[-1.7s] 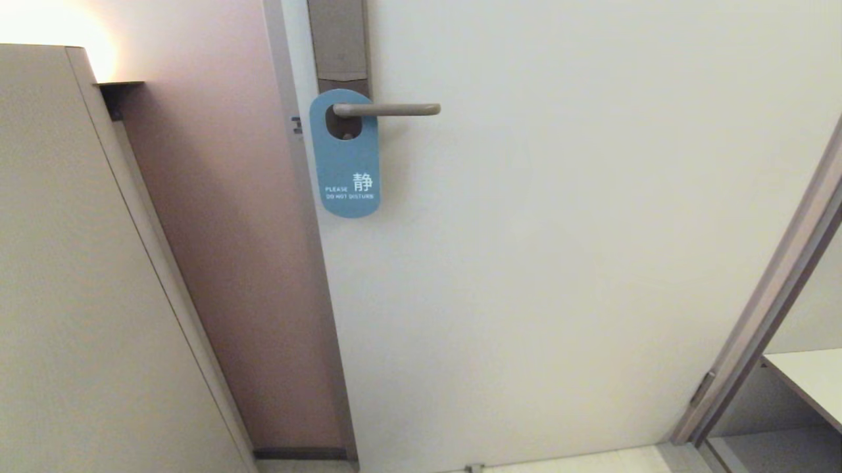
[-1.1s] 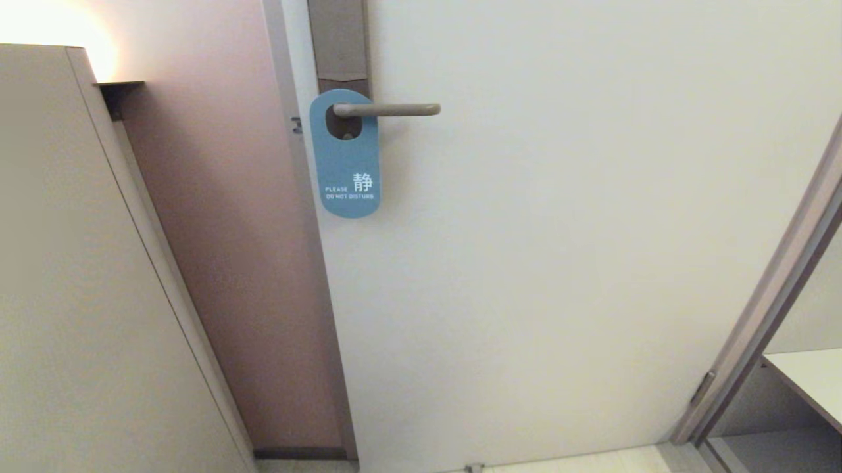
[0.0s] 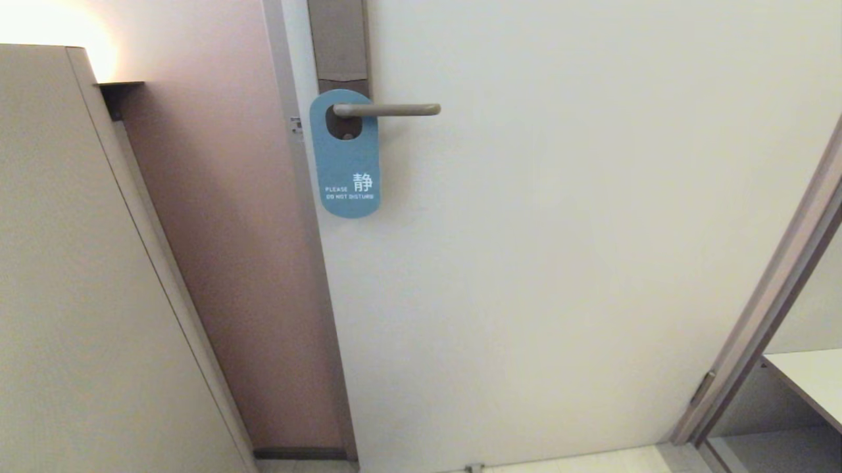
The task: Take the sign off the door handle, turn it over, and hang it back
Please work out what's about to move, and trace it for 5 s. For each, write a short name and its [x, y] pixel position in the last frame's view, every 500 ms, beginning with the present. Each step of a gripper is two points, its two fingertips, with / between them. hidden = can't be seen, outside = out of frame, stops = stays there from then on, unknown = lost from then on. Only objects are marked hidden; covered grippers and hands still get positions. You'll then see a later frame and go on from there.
robot's left gripper: outside outside outside outside outside [119, 171]/[121, 171] [212, 181]/[213, 181] [262, 195]/[263, 196] [281, 185]/[282, 185] [290, 187]/[291, 187] [291, 186]/[308, 190]

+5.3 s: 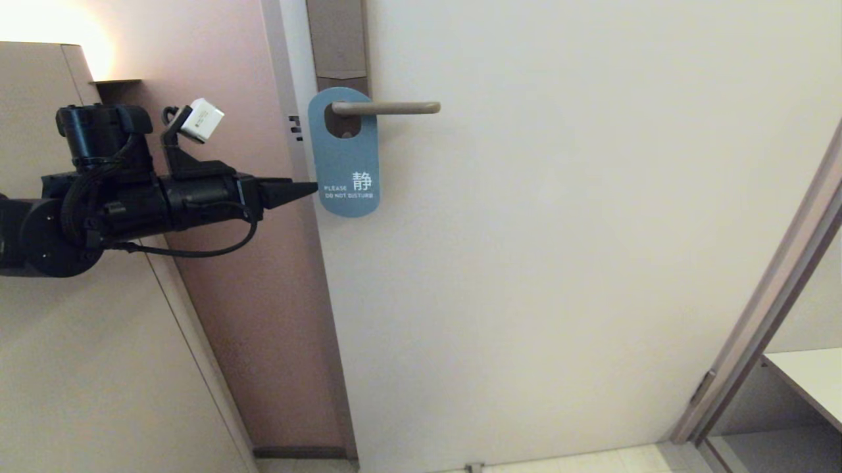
robot's left gripper: [289, 185]/[315, 191] [305, 182]/[327, 190] [320, 175]/[343, 182] [332, 171]/[356, 178] [343, 169]/[367, 176] [346, 168]/[371, 174] [355, 164]/[383, 171] [354, 159]/[382, 166] [354, 158]/[382, 167] [357, 162]/[385, 171] [363, 164]/[377, 168]

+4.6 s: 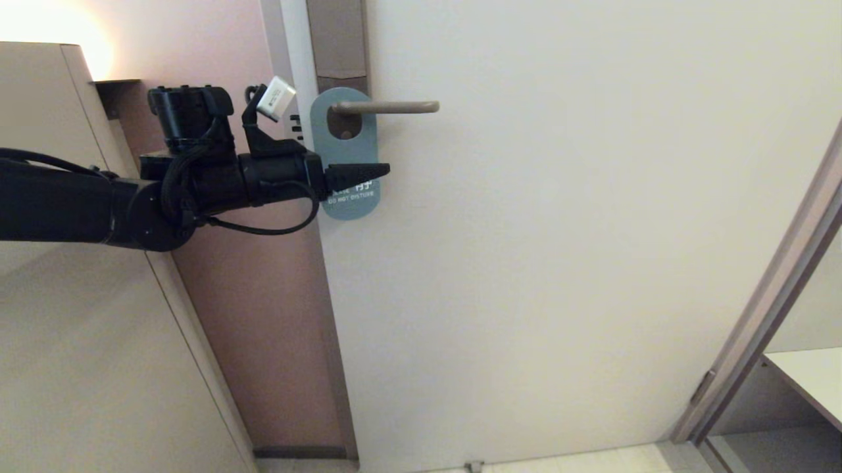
blue do-not-disturb sign: [346, 154] [349, 152] [353, 150] [359, 148] [372, 145] [376, 139] [383, 141] [391, 147] [404, 141] [412, 136] [421, 139]
robot's left gripper: [357, 162]/[386, 171] [366, 165]/[373, 167] [367, 161]/[368, 161] [380, 156]/[381, 156] [393, 153]/[395, 154] [395, 147]/[396, 148] [398, 148]/[400, 148] [400, 159]/[401, 159] [415, 151]/[416, 151] [423, 144]/[425, 145] [436, 147]/[437, 148]

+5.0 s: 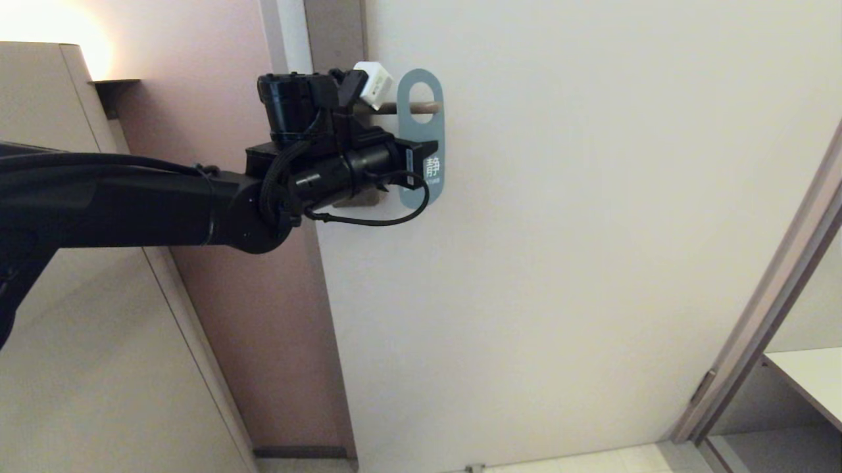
blue do-not-disturb sign: [421, 139] [437, 152] [453, 165] [470, 177] [491, 186] [512, 195] [527, 203] [533, 206] [538, 204] [546, 207] [557, 215]
robot's left gripper: [436, 147]/[437, 148] [456, 150]/[457, 150] [468, 158]/[470, 158] [486, 195]/[488, 196] [523, 203]/[525, 203] [533, 206]/[535, 207] [541, 219]/[542, 220] [544, 219]/[545, 220] [548, 216]/[549, 217] [555, 219]/[556, 220] [571, 225]/[572, 226]
robot's right gripper: outside outside outside outside outside outside outside outside outside [811, 367]/[812, 365] [736, 299]/[737, 298]

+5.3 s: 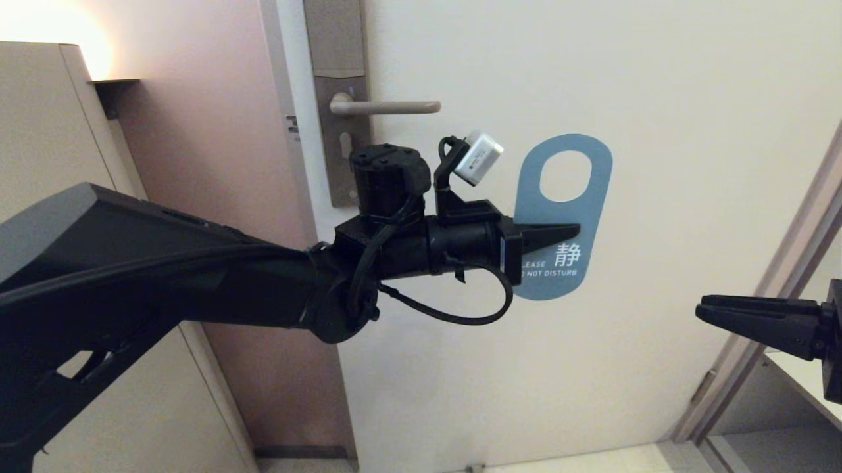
blue do-not-disturb sign: [560, 217] [560, 206] [560, 196] [572, 190] [592, 194] [608, 208] [619, 228] [621, 235] [634, 236] stops
robot's left gripper: [571, 231]/[573, 232] [570, 230]/[572, 232] [573, 216]/[575, 217] [582, 209]/[583, 210] [618, 212]/[620, 213] [635, 236]/[637, 237] [640, 246]/[642, 247] [643, 253]/[645, 254] [654, 253]/[656, 254] [658, 254]/[660, 255] [661, 254]/[663, 256]
robot's right gripper: [697, 303]/[702, 295] [681, 319]/[698, 292] [648, 328]/[665, 286] [613, 317]/[632, 271] [612, 318]/[630, 268] [616, 326]/[633, 271] [617, 328]/[634, 271] stops

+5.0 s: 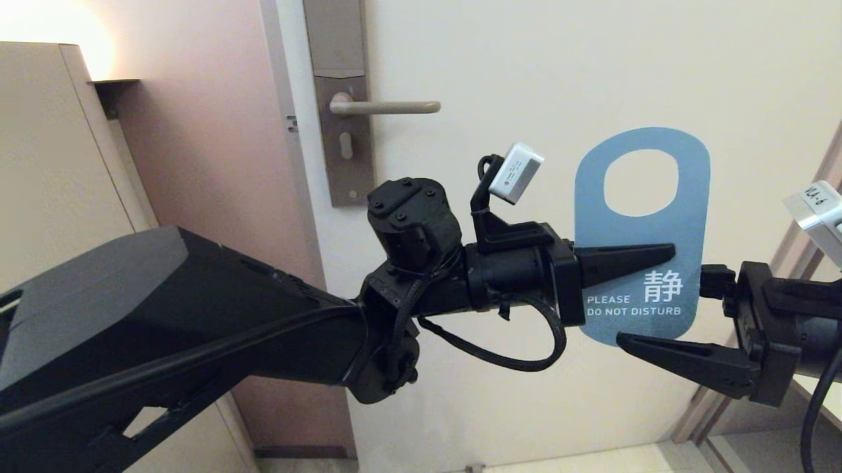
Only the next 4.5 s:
blue do-not-disturb sign: [641, 236] [641, 236] [637, 235] [638, 235] [637, 236] [637, 238] [636, 244] [637, 249] [641, 253] [643, 255]
robot's left gripper: [661, 254]/[663, 256] [662, 254]/[664, 255] [661, 255]/[663, 256] [661, 257]/[662, 259] [648, 252]/[679, 272] [629, 254]/[682, 290] [580, 249]/[633, 286] [547, 249]/[598, 291] [500, 251]/[535, 291] [470, 258]/[471, 258]
robot's right gripper: [618, 333]/[632, 268] [617, 331]/[631, 267] [623, 302]/[625, 291] [624, 298]/[625, 296] [625, 300]/[625, 298] [625, 302]/[626, 300] [625, 304]/[626, 303] [627, 311]/[627, 310] [629, 314]/[630, 313] [633, 317]/[634, 316]

